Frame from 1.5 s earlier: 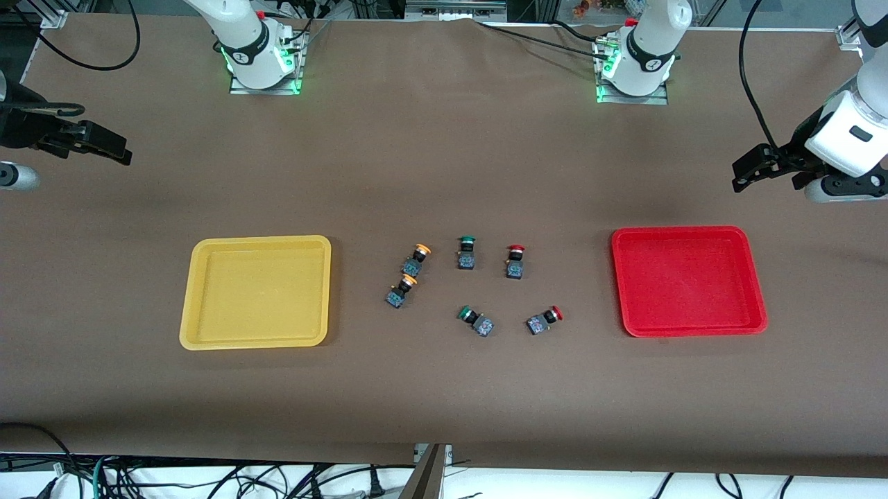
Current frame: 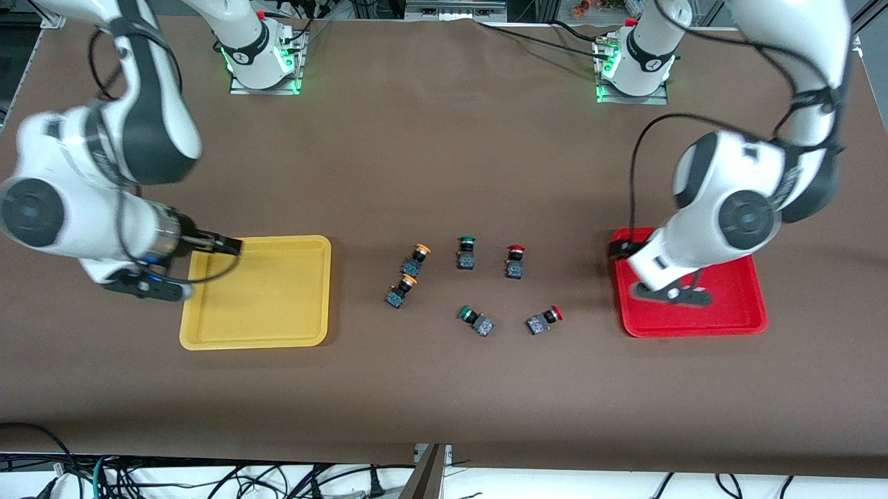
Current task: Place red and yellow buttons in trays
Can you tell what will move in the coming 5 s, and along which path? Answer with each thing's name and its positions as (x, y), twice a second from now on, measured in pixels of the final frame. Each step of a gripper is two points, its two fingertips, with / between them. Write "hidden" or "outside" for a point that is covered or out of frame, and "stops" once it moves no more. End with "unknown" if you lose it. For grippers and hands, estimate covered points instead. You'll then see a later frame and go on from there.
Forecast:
yellow push button: (416, 261) (416, 261) (416, 261) (416, 261) (416, 261) hidden hidden (241, 292) stops
red push button: (544, 320) (544, 320) hidden hidden hidden hidden hidden hidden hidden (669, 277) (669, 277)
robot's left gripper: (618, 255)/(662, 261) (538, 300)/(575, 314) (519, 309)/(554, 326) (525, 313)/(557, 330) (534, 321)/(551, 331) (606, 281)/(626, 291) (668, 274)/(685, 285) (623, 261)/(658, 281) (528, 252)/(566, 255) (497, 266)/(533, 269) (508, 270)/(527, 272)
robot's right gripper: (189, 240)/(235, 248) (313, 252)/(348, 272) (381, 248)/(410, 270) (397, 244)/(425, 264) (406, 254)/(416, 261) (371, 245)/(383, 251) (252, 284)/(265, 288) (233, 284)/(247, 289) (282, 289)/(319, 302) (357, 285)/(391, 299) (369, 289)/(400, 302)

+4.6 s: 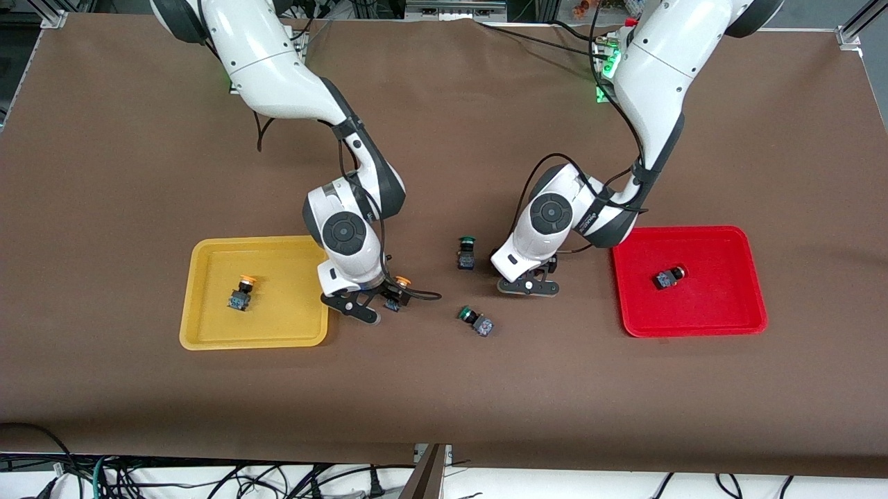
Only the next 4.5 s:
yellow push button: (397, 292) (399, 292) (401, 293) (397, 295) (395, 294) (342, 289) (273, 283) (283, 278) stops
robot's left gripper: (500, 268)/(534, 271) (511, 272)/(526, 273) (580, 258)/(598, 260) (686, 266)/(703, 273) (703, 278)/(724, 294) (712, 281)/(749, 308) (766, 251)/(826, 269) (780, 239)/(840, 239) (790, 230)/(849, 228) (753, 195)/(812, 194)
robot's right gripper: (361, 286)/(394, 300) (371, 290)/(399, 302) (371, 289)/(403, 302) (371, 289)/(403, 303) (378, 293)/(398, 301) (336, 296)/(352, 300) (256, 290)/(272, 293) (260, 285)/(288, 290) (167, 255)/(215, 257) (75, 181)/(135, 185)

